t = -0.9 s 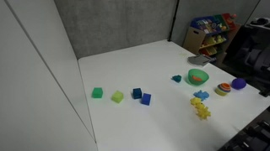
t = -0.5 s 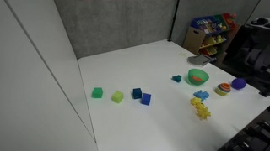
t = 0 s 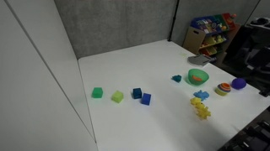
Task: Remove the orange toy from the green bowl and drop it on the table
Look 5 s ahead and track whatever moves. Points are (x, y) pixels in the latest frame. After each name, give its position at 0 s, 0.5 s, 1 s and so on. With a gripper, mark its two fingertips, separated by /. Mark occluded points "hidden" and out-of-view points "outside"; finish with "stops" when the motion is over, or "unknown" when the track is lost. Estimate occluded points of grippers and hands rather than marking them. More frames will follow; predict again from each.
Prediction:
gripper: (261, 67)/(247, 74) (235, 65)/(221, 69) (218, 64)/(205, 66) (207, 68)/(195, 70) (202, 71)/(191, 73) (202, 74)/(192, 76) (202, 77)/(192, 79) (202, 76)/(192, 78) (198, 79)/(194, 79) (196, 77)/(194, 77) (196, 71)/(194, 72)

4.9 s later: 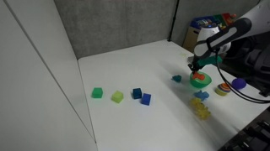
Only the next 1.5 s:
orange toy: (198, 76) (194, 80) (178, 93) (178, 93)
gripper: (196, 73)/(194, 74) (197, 68)/(193, 69) (207, 63)/(195, 65) (224, 54)/(209, 58)

